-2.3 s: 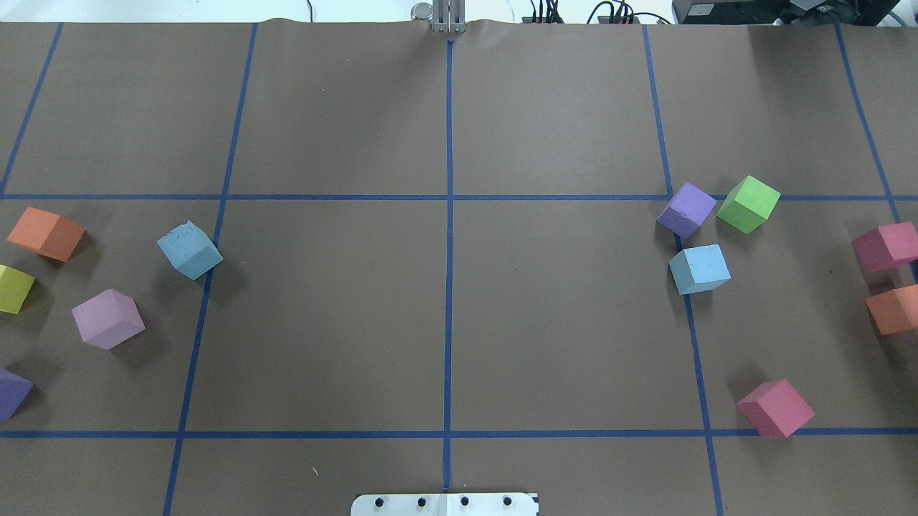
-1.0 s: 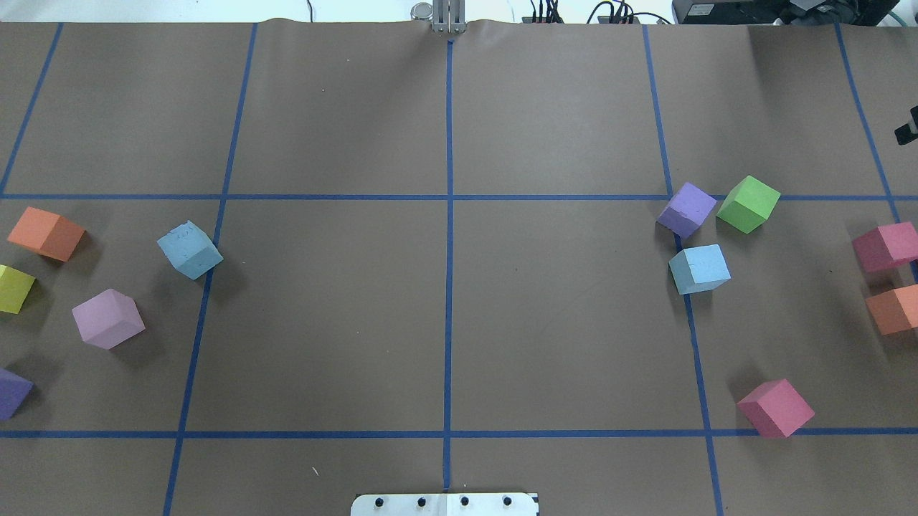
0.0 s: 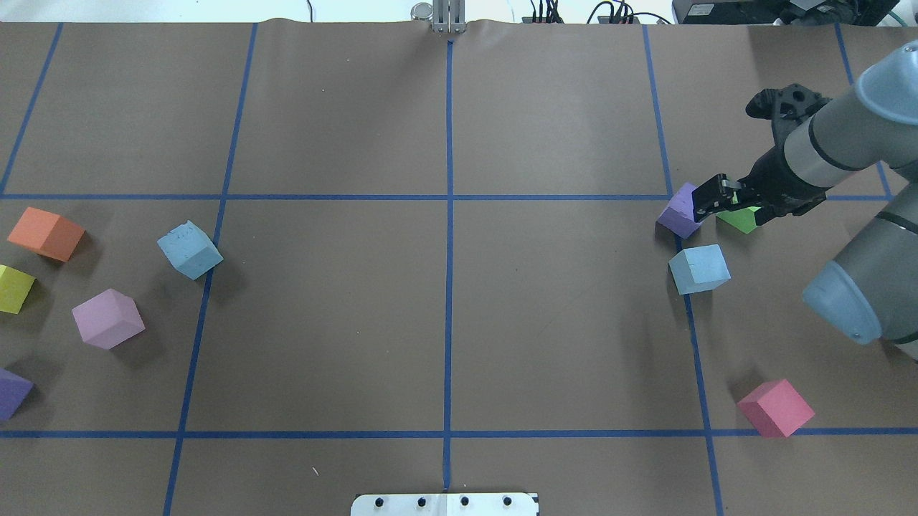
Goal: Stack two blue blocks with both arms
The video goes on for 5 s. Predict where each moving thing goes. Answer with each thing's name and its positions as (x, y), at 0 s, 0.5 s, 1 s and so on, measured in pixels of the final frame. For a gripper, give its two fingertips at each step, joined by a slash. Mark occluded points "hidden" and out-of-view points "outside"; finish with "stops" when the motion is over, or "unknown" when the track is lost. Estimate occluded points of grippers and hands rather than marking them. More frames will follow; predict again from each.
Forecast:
robot's right gripper: (700, 216)/(757, 218) (687, 235)/(743, 233) (690, 242)/(745, 236) (684, 252)/(738, 244) (684, 258)/(737, 248) (684, 259)/(736, 248) (680, 258)/(730, 248) (676, 264)/(726, 255) (672, 272)/(717, 264) (672, 272)/(709, 265) (666, 266)/(698, 260)

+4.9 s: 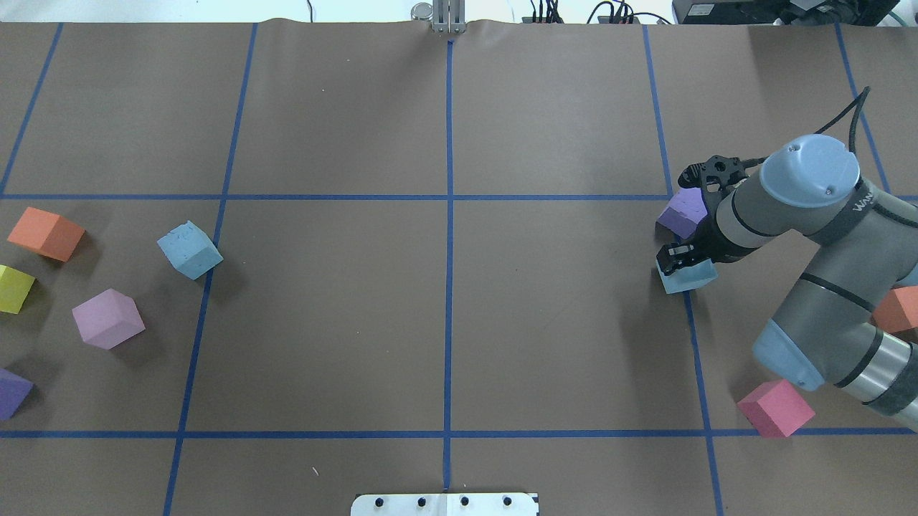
light blue block: (687, 268) (660, 258) (611, 250) (560, 250) (510, 251) (474, 260) (457, 270) (450, 277) stops
robot's right gripper: (666, 267)/(699, 261) (639, 257)/(673, 251) (599, 250)/(634, 245) (540, 248)/(575, 247) (487, 246)/(521, 248) (460, 258)/(494, 260) (440, 271)/(474, 273) (435, 274)/(470, 276) (436, 275)/(471, 277) (431, 275)/(475, 276) (429, 256)/(484, 260)

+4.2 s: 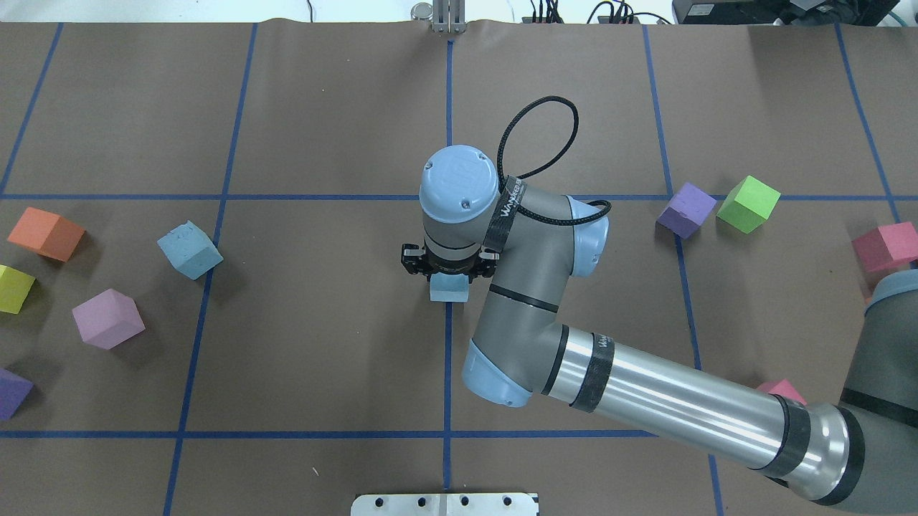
robot's left gripper: outside outside outside outside/(35, 120) (69, 168)/(131, 151) (129, 219)/(186, 200) (143, 239)/(197, 220) (151, 237)/(204, 217) (152, 238)/(205, 218) (158, 249)/(210, 228) (161, 256)/(213, 234)
robot's right gripper: (434, 276)/(470, 277) (427, 271)/(480, 273) (450, 241)/(507, 246) (568, 191)/(628, 197) (643, 174)/(702, 176) (655, 170)/(714, 171) stops

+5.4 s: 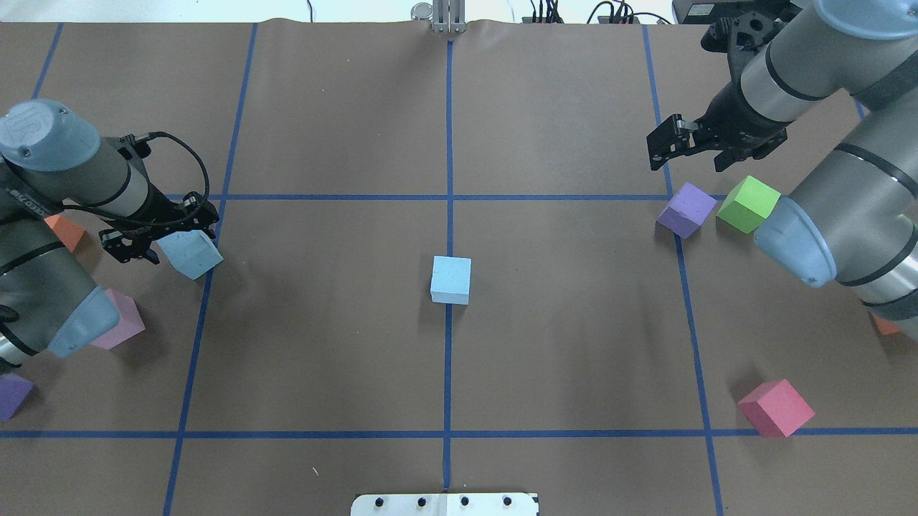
light blue block: (189, 249) (189, 252) (192, 252) (201, 252) (212, 252) (223, 252) (295, 237) (370, 219) (407, 224) (427, 240) (437, 257)
robot's left gripper: (160, 261)/(212, 239) (165, 264)/(212, 242) (178, 261)/(214, 244) (184, 260)/(213, 245) (186, 258)/(214, 244) (234, 256)/(263, 243) (314, 232)/(347, 225) (355, 218)/(390, 217) (398, 215)/(433, 215) (415, 244)/(449, 245) (427, 262)/(460, 264)
robot's right gripper: (655, 165)/(714, 165) (655, 164)/(714, 164) (655, 163)/(714, 163) (657, 163)/(716, 162) (658, 163)/(717, 161) (663, 162)/(722, 161) (671, 166)/(731, 165) (678, 169)/(737, 169) stops

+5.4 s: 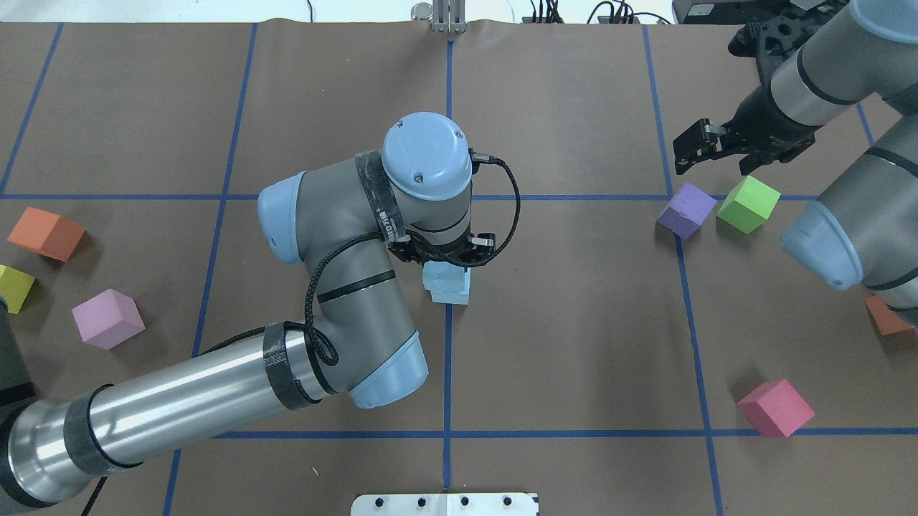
robot's left gripper: (433, 268)/(466, 270) (434, 268)/(467, 272) (433, 268)/(466, 272) (435, 267)/(468, 271) (437, 266)/(469, 269) (433, 266)/(465, 269) (428, 265)/(468, 269) (428, 263)/(474, 268) (424, 250)/(478, 256) (373, 214)/(432, 217) (243, 161)/(303, 172)
robot's right gripper: (680, 169)/(739, 169) (680, 169)/(739, 169) (679, 169)/(739, 169) (680, 169)/(739, 169) (680, 169)/(739, 169) (680, 170)/(739, 169) (680, 169)/(739, 169) (680, 170)/(740, 169) (679, 169)/(739, 169) (684, 163)/(743, 164) (763, 143)/(822, 141)

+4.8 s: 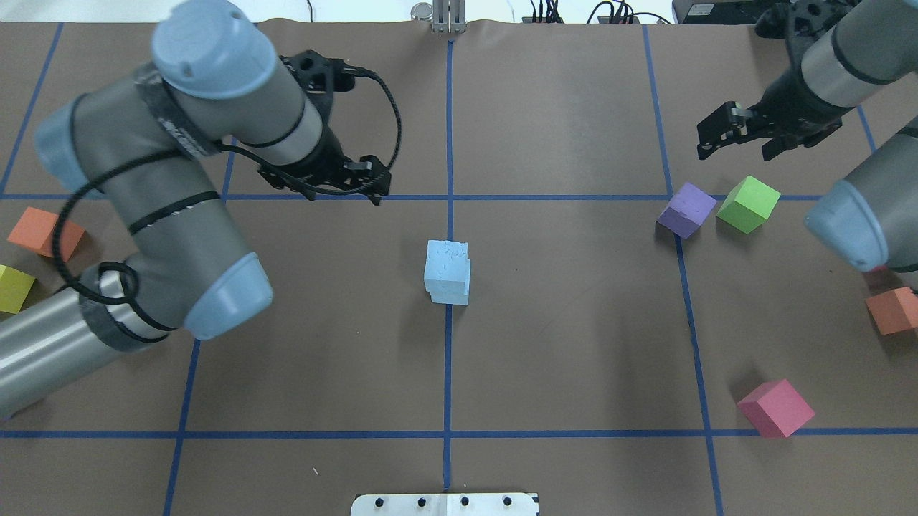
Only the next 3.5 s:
robot's left gripper: (299, 187)/(358, 193) (156, 124)/(218, 144) outside/(61, 113) outside outside outside outside outside
robot's right gripper: (715, 152)/(775, 151) (827, 141)/(888, 139) outside outside outside outside outside outside

